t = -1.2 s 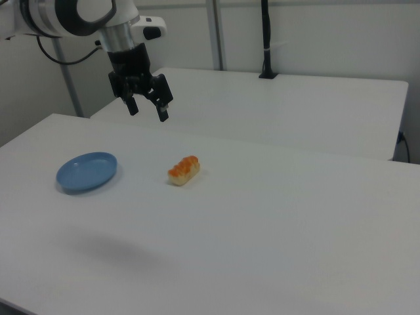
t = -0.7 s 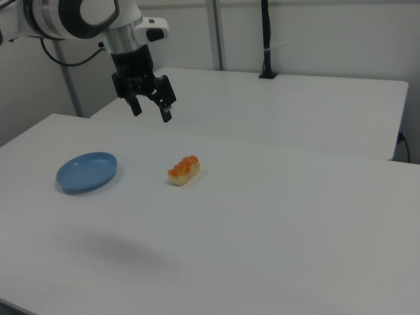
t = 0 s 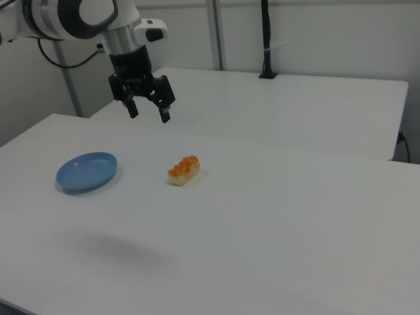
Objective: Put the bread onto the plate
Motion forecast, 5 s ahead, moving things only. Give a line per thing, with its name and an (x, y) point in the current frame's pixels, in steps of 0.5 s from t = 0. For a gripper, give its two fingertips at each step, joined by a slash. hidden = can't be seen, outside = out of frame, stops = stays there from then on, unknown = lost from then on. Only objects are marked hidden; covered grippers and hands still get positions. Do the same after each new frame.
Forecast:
orange-topped bread roll: (184, 170) (184, 170) (184, 170) (184, 170) (184, 170) (184, 170) (183, 169) (181, 169) (145, 155) (109, 155) (85, 166)
gripper: (165, 120)/(136, 117) (165, 120)/(136, 117) (165, 120)/(136, 117) (170, 120)/(141, 117) (188, 138)/(165, 131) (181, 164)/(162, 157) (186, 175)/(170, 165) (184, 177)/(174, 171) (156, 161)/(146, 156) (101, 162)/(91, 160) (85, 170)/(76, 167)

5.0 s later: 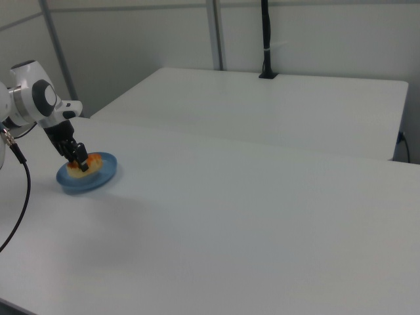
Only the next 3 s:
gripper: (85, 170)/(76, 167) (84, 171)/(75, 166) (92, 162)/(78, 154) (114, 136)/(99, 131) (136, 117)/(119, 111) (167, 120)/(142, 117) (173, 118)/(147, 113)

